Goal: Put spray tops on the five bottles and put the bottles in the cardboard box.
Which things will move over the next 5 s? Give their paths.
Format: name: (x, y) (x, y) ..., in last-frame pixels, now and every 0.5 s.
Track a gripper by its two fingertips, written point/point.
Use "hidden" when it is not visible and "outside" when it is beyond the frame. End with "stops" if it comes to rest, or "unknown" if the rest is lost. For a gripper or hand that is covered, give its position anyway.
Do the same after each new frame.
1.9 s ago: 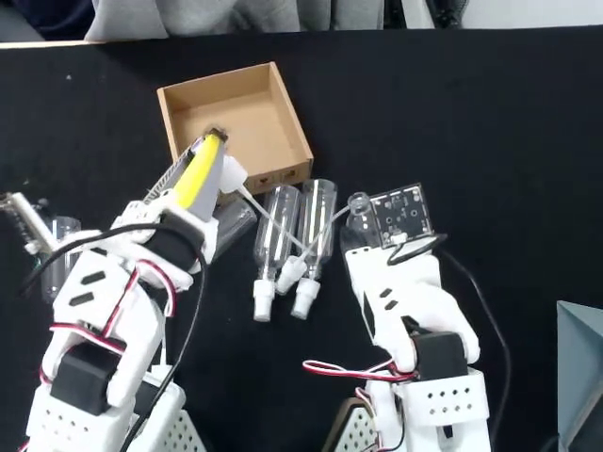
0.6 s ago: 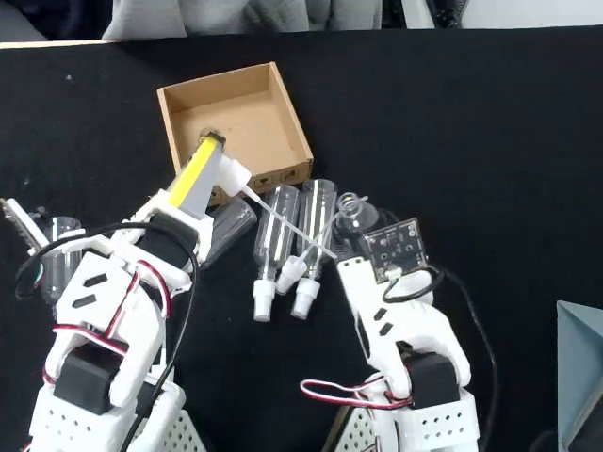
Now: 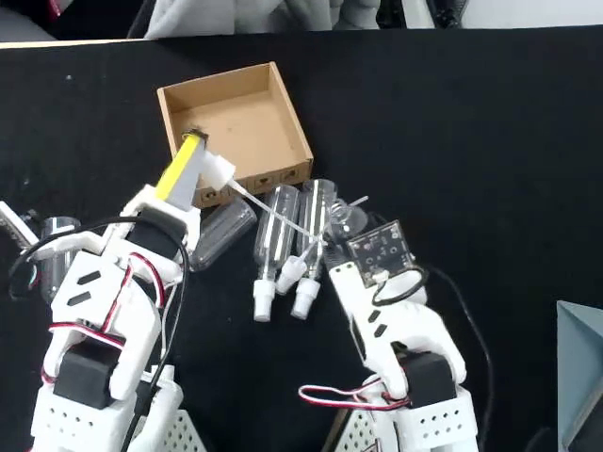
clear plastic bottle: (346, 228) (332, 233) (329, 231) (329, 231) (324, 233) stops
white spray top with tube: (232, 183) (232, 181) (216, 162) (216, 164) (216, 166) (224, 173) (239, 183) (259, 194) (279, 203) (294, 212) (299, 216)
left gripper: (190, 137)/(197, 131) (189, 136)/(196, 130) (169, 122)/(174, 116) (169, 124)/(176, 118) (170, 125)/(177, 119) (182, 131)/(190, 125) (202, 139)/(211, 133) (226, 150)/(236, 144) (247, 160)/(260, 155) (249, 167)/(272, 158) (242, 165)/(272, 154)
right gripper: (323, 231)/(366, 212) (308, 235)/(350, 214) (305, 233)/(349, 209) (305, 233)/(349, 209) (299, 236)/(343, 211) (294, 237)/(339, 210) stops

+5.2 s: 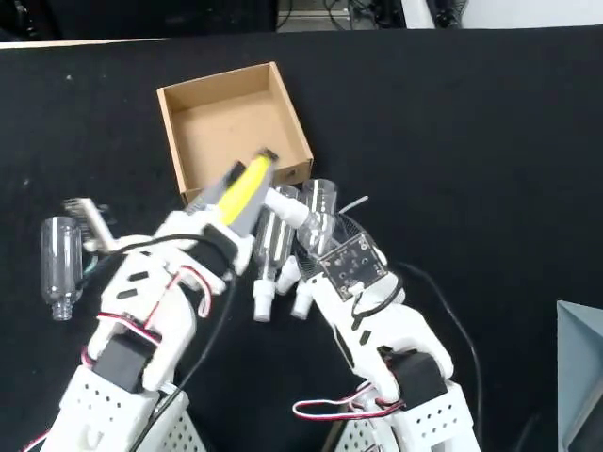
white spray top with tube: (298, 216) (297, 211) (294, 211) (290, 213) (287, 214) (285, 212) (286, 210) (289, 211) (296, 213) (304, 220) (311, 231)
left gripper: (239, 163)/(269, 152) (197, 151)/(227, 137) (185, 155)/(213, 138) (186, 161)/(214, 144) (192, 166)/(221, 151) (196, 167)/(227, 154) (200, 168)/(231, 157) (223, 178)/(255, 172) (240, 184)/(272, 185) (251, 189)/(284, 195) (262, 193)/(298, 202)
right gripper: (293, 239)/(335, 213) (293, 237)/(337, 212) (290, 238)/(334, 212) (285, 240)/(329, 214) (282, 241)/(325, 214) (280, 238)/(324, 211) (280, 235)/(325, 208) (280, 235)/(325, 208) (281, 235)/(326, 208) (285, 236)/(328, 208) (288, 240)/(330, 211)

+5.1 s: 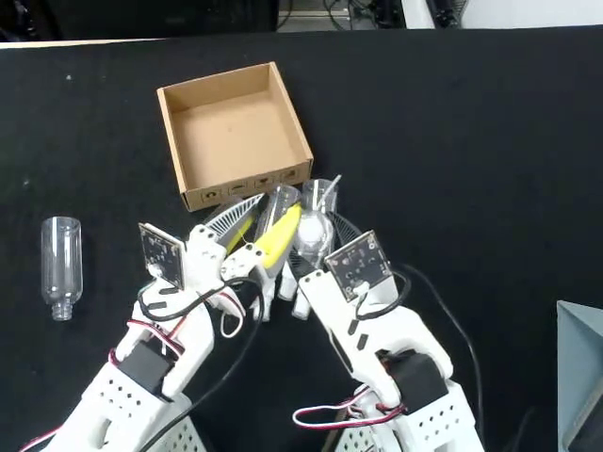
clear plastic bottle: (315, 236) (315, 236) (316, 233) (330, 224) (330, 224) (333, 218) (337, 186) (295, 148) (254, 122) (233, 105) (218, 89)
white spray top with tube: (313, 234) (313, 240) (318, 233) (332, 227) (332, 227) (335, 221) (342, 192) (293, 146) (252, 113) (229, 92) (213, 73)
left gripper: (265, 194)/(301, 203) (269, 198)/(304, 208) (245, 188)/(279, 195) (181, 176)/(217, 170) (138, 189)/(171, 182) (111, 195)/(143, 183) stops
right gripper: (288, 241)/(330, 212) (288, 241)/(330, 212) (291, 235)/(334, 208) (306, 227)/(351, 202) (306, 227)/(351, 203) (307, 222)/(353, 198) (308, 191)/(359, 167) (267, 154)/(313, 131) (233, 129)/(272, 109) (215, 111)/(252, 93) (202, 91)/(236, 77)

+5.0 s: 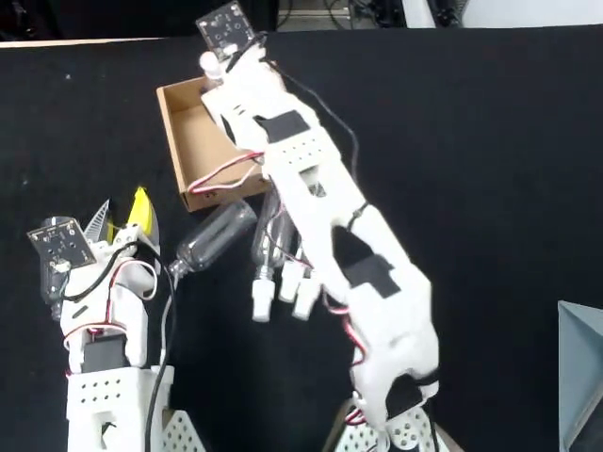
clear plastic bottle: (218, 89) (193, 93) (190, 102) (186, 104) (184, 103) (180, 99) (183, 99) (186, 101) (186, 102) (189, 104) (191, 105)
white spray top with tube: (213, 73) (187, 78) (184, 85) (178, 84) (174, 81) (169, 67) (177, 70) (180, 73) (179, 72) (182, 74) (184, 75)
right gripper: (202, 91)/(236, 77) (176, 95)/(210, 80) (174, 104)/(207, 89) (166, 106)/(204, 91) (163, 108)/(204, 92) (165, 117)/(207, 99) (170, 117)/(211, 99) (198, 120)/(233, 103) (240, 132)/(269, 120) (263, 140)/(286, 131) (270, 144)/(292, 136)

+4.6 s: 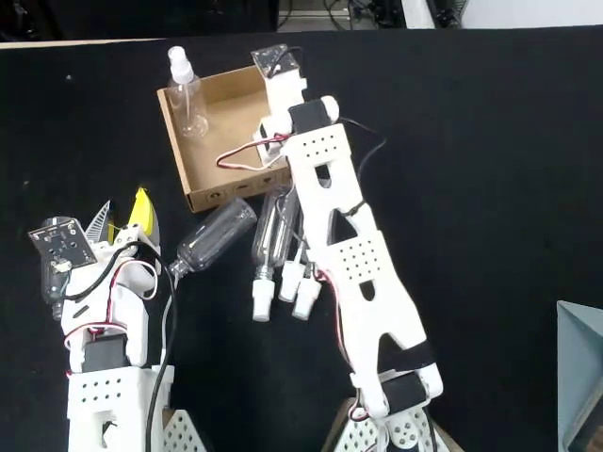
white spray top with tube: (183, 74) (184, 75) (186, 76) (189, 77) (192, 77) stops
right gripper: (268, 142)/(289, 133) (271, 145)/(292, 137) (274, 148)/(295, 140) (275, 149)/(296, 142) (277, 151)/(298, 144) (278, 153)/(300, 146) (284, 147)/(305, 139) (296, 154)/(318, 146) (309, 173)/(331, 165) (315, 186)/(339, 179) (311, 197)/(340, 190)

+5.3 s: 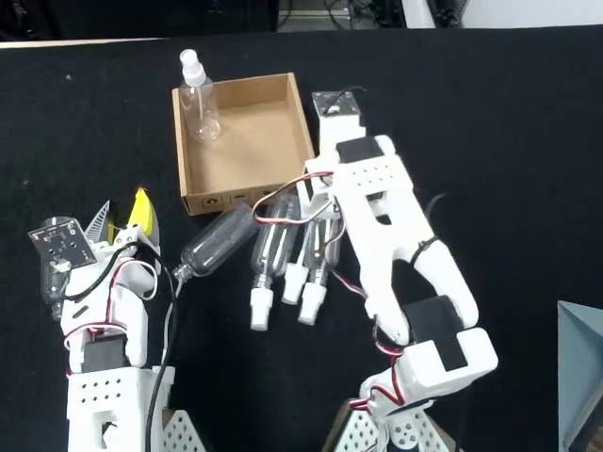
clear bottle with spray top: (321, 250) (324, 253) (326, 263) (337, 270) (351, 275) (346, 267) (344, 265) (344, 265) (344, 265) (344, 265) (345, 271)
right gripper: (307, 208)/(341, 202) (308, 219)/(343, 215) (318, 222)/(353, 222) (338, 222)/(371, 231) (361, 222)/(392, 240) (374, 206)/(406, 225) (387, 190)/(419, 199) (381, 179)/(411, 175) (367, 184)/(394, 170) (360, 197)/(387, 178) (367, 213)/(392, 191)

